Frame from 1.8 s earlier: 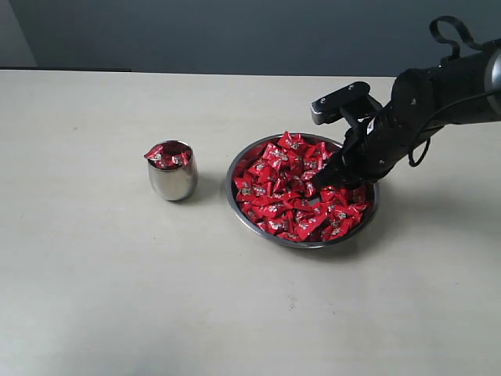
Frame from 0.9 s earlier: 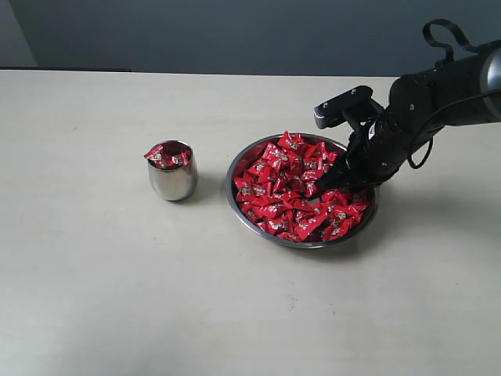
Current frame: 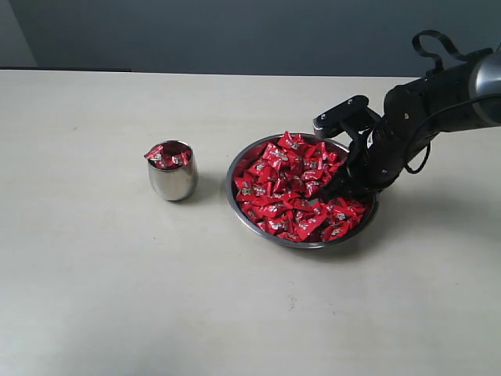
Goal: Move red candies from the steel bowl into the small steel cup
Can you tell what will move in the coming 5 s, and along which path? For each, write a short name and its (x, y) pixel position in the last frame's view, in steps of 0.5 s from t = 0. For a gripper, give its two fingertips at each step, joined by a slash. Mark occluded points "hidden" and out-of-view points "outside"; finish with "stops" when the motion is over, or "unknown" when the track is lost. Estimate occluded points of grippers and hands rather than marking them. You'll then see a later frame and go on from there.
robot's right gripper: (344, 196)/(362, 185) (350, 185)/(350, 185) (338, 192)/(367, 176) (335, 192)/(358, 180) (331, 186)/(353, 175) (331, 192)/(353, 180) (340, 186)/(342, 185) (344, 159)/(345, 158) (324, 184)/(325, 184) (324, 187)/(325, 187) (326, 193)/(329, 191)

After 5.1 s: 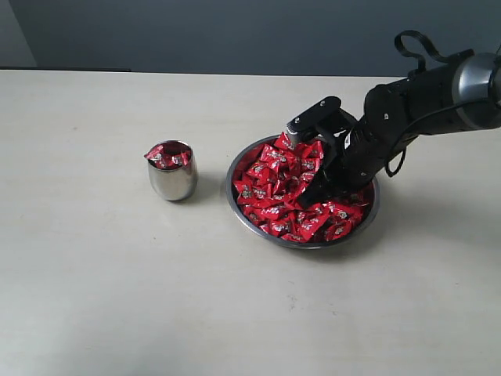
robot's right gripper: (327, 192)/(328, 192) (320, 193)/(334, 182) (315, 193)/(332, 179) (323, 167)/(333, 159) (260, 127)/(270, 119) (175, 123)/(186, 115) (169, 154)/(179, 146) (169, 155)/(183, 145) (168, 151)/(182, 140) (159, 151)/(187, 129) (165, 115)/(197, 92)

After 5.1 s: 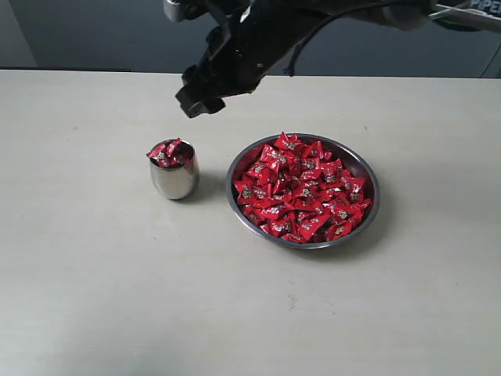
robot's right gripper: (183, 111)/(214, 90) (277, 90)/(277, 89) (318, 133)/(318, 133) (335, 81)/(335, 81) outside outside outside outside outside outside outside

